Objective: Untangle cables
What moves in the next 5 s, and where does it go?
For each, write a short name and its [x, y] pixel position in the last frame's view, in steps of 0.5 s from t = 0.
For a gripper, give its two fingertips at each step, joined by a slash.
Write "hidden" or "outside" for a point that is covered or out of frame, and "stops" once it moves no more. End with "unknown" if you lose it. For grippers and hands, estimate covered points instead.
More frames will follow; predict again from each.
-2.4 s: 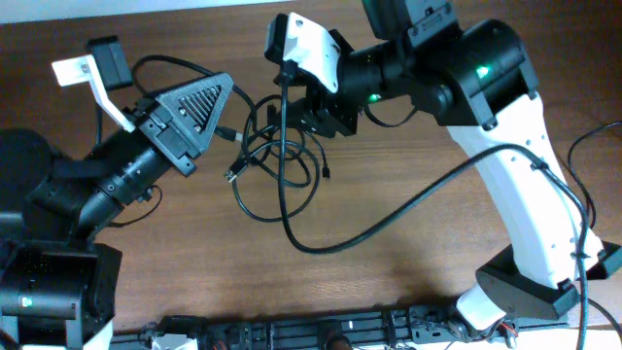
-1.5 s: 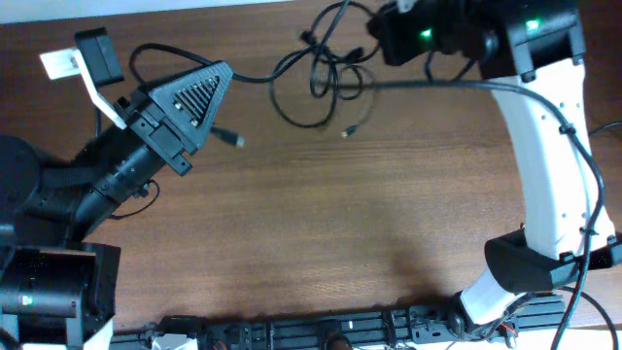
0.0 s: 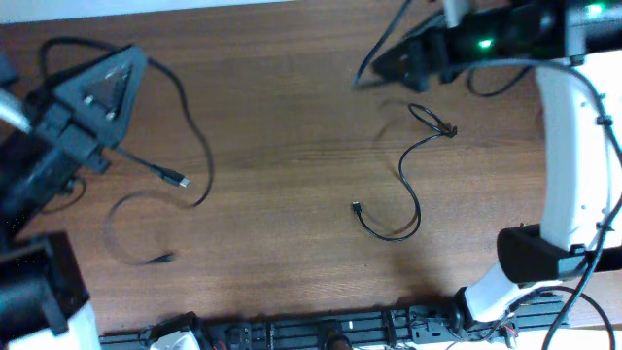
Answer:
short thin black cable: [408, 175] [408, 175] [408, 175] [408, 175] [408, 175] [408, 175] [408, 175] [408, 175] [407, 176] [403, 172] [404, 141]
long black cable: [146, 151] [253, 89] [318, 106] [460, 113] [587, 117] [572, 141] [566, 167] stops
robot's left gripper: [148, 53]/[148, 53] [235, 21]/[235, 21] [238, 25]/[243, 35] [256, 61]/[258, 75] [260, 71]/[261, 87] [262, 78]/[263, 95] [263, 80]/[263, 97] [263, 83]/[264, 100] [264, 88]/[264, 104] stops
robot's right gripper: [370, 68]/[396, 45] [279, 92]/[282, 74] [326, 45]/[326, 45] outside outside outside outside [487, 67]/[526, 93] [431, 105]/[472, 126] [413, 146]/[413, 146] [422, 74]/[422, 74]

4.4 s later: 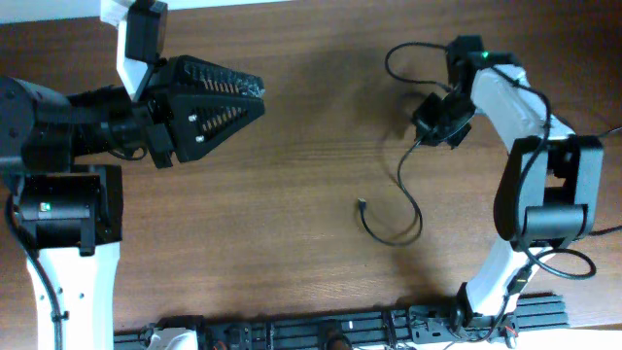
short thin black cable: [402, 180] [404, 141] hidden hidden hidden hidden hidden hidden hidden hidden hidden
long black cable: [566, 167] [566, 167] [566, 167] [566, 167] [566, 167] [566, 167] [566, 167] [581, 152] [600, 113] [606, 68] [606, 68]
robot's left gripper: [265, 88]/[264, 106] [265, 89]/[265, 108] [265, 89]/[265, 108] [265, 91]/[265, 110] [265, 90]/[265, 111] [265, 90]/[265, 112] [266, 91]/[265, 115] [266, 91]/[265, 116] [266, 91]/[265, 116] [266, 91]/[265, 117] [268, 102]/[265, 130]
robot's right gripper: [416, 142]/[417, 142] [413, 97]/[413, 97] [540, 30]/[540, 30] outside outside [566, 156]/[595, 197] [539, 182]/[572, 214] [543, 175]/[543, 175] outside outside [566, 164]/[596, 189]

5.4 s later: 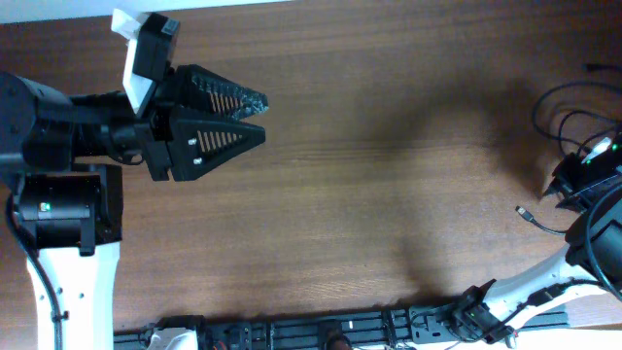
black cable with silver USB plug: [577, 173] [577, 173] [577, 173] [585, 164] [593, 158] [595, 157] hidden [595, 161] stops
robot's left gripper: [269, 106]/[265, 134] [269, 106]/[265, 134] [269, 106]/[265, 134] [269, 106]/[265, 134] [269, 106]/[265, 134] [269, 106]/[265, 134] [267, 109]/[264, 131] [215, 172]/[227, 184] [156, 227]/[173, 227] [136, 224]/[191, 211] [137, 226]/[190, 210]
robot's right gripper: [545, 197]/[554, 206] [527, 213]/[535, 221] [520, 224]/[523, 226] [554, 180]/[557, 182] [620, 198]/[620, 198] [588, 129]/[618, 164] [460, 42]/[504, 55] [424, 117]/[481, 111] [478, 199]/[544, 195] stops

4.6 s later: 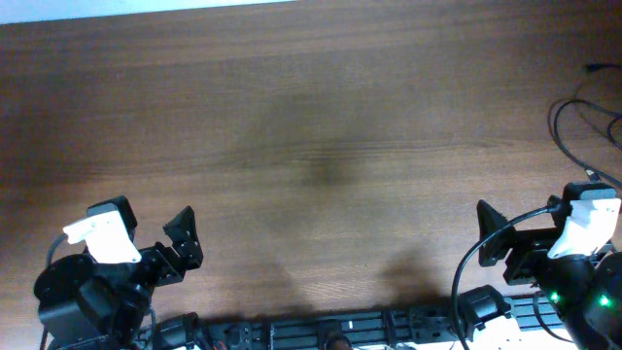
robot's left gripper: [136, 225]/[191, 210] [136, 224]/[189, 208] [133, 180]/[189, 177] [133, 193]/[189, 184] [143, 198]/[197, 193] stops
robot's right gripper: [480, 202]/[545, 199] [480, 203]/[545, 199] [479, 203]/[544, 200] [479, 203]/[544, 200] [479, 203]/[544, 200] [479, 203]/[544, 200] [494, 198]/[564, 199] [456, 165]/[511, 164] [434, 169]/[488, 160] [443, 168]/[493, 169] [443, 168]/[493, 169]

